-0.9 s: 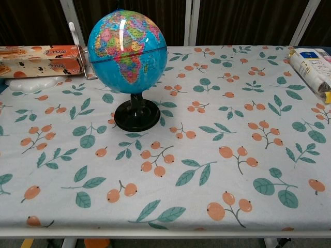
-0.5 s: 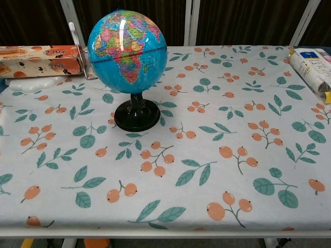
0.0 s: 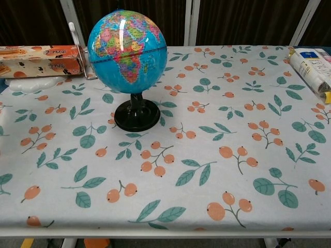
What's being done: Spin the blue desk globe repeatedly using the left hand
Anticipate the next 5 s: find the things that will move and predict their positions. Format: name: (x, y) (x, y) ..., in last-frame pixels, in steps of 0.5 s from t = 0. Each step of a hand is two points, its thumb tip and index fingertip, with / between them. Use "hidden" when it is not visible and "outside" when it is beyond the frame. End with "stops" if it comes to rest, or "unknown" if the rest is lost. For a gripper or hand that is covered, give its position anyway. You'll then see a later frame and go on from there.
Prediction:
left robot hand: outside (74, 73)/(101, 0) (100, 83)/(135, 6) (89, 87)/(128, 17) (63, 91)/(98, 21) (29, 86)/(55, 20) (81, 76)/(111, 4) (88, 85)/(123, 16) (64, 93)/(95, 34) (52, 79)/(79, 18) (84, 69)/(114, 4)

